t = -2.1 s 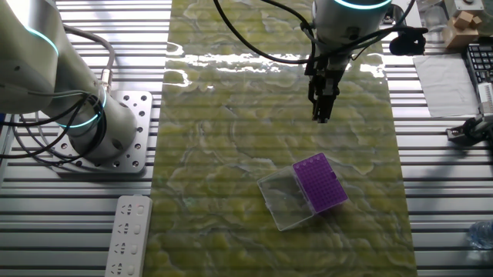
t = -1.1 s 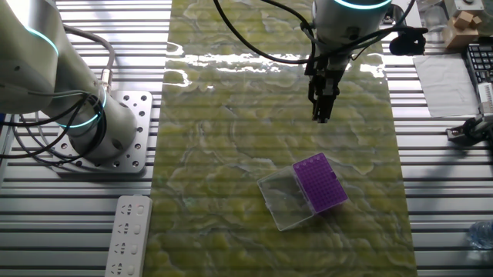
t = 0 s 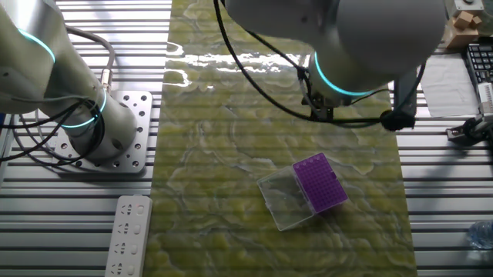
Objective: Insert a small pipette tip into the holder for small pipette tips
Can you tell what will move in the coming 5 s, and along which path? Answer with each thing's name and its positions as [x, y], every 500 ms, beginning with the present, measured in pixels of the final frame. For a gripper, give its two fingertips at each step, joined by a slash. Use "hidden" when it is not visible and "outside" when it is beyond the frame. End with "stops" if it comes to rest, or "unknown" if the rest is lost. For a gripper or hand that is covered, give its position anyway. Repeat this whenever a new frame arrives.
gripper: [314, 94]/[314, 100] [314, 94]/[314, 94] [314, 93]/[314, 93] [314, 92]/[314, 92] [314, 92]/[314, 92] [314, 90]/[314, 90] [313, 90]/[313, 90] [318, 91]/[318, 91] [327, 89]/[327, 89] [334, 84]/[334, 84] [340, 79]/[340, 79]

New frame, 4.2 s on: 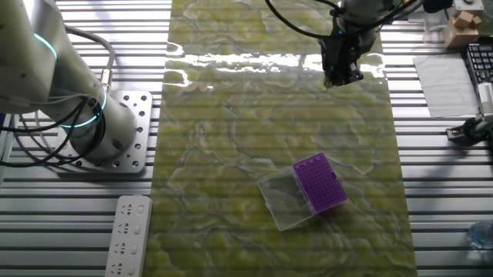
gripper: [329, 86]/[329, 86] [338, 81]/[338, 81] [339, 80]/[339, 80] [340, 79]/[340, 79] [340, 80]/[340, 80] [339, 80]/[339, 80] [340, 80]/[340, 80] [339, 80]/[339, 80] [339, 79]/[339, 79] [336, 85]/[336, 85] [334, 87]/[334, 87]

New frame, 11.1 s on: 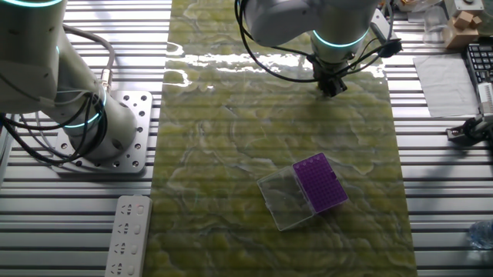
small translucent pipette tip: [327, 88] [326, 90] [325, 91] [326, 90] [329, 88] [334, 89] stops
gripper: [322, 86]/[325, 92] [321, 87]/[325, 93] [321, 89]/[324, 93] [323, 91]/[323, 91] [327, 88]/[327, 89] [334, 90]/[334, 90] [336, 91]/[336, 92] stops

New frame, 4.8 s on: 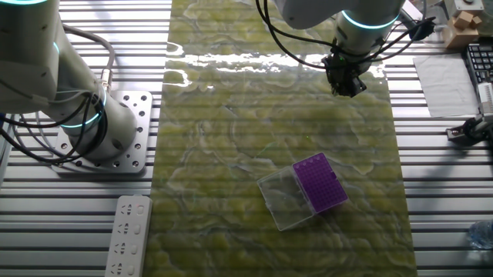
small translucent pipette tip: [337, 94] [338, 87] [340, 80] [347, 76] [357, 73] [367, 73] [378, 74] [379, 75] [380, 75] stops
gripper: [336, 94]/[336, 94] [336, 94]/[336, 94] [337, 88]/[337, 88] [339, 78]/[339, 78] [356, 75]/[356, 75] [366, 74]/[366, 74] [378, 74]/[378, 74] stops

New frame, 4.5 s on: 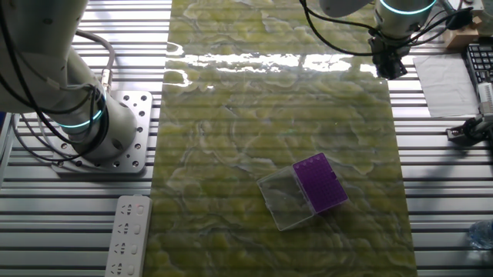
small translucent pipette tip: [381, 76] [383, 76] [386, 76] [388, 76] [392, 75] [391, 75] [390, 76] [389, 76] [387, 76] stops
gripper: [380, 76]/[380, 76] [381, 76]/[381, 76] [381, 76]/[381, 76] [387, 76]/[387, 76] [392, 75]/[392, 75] [391, 76]/[391, 76] [390, 76]/[390, 76] [389, 76]/[389, 76] [388, 77]/[388, 77] stops

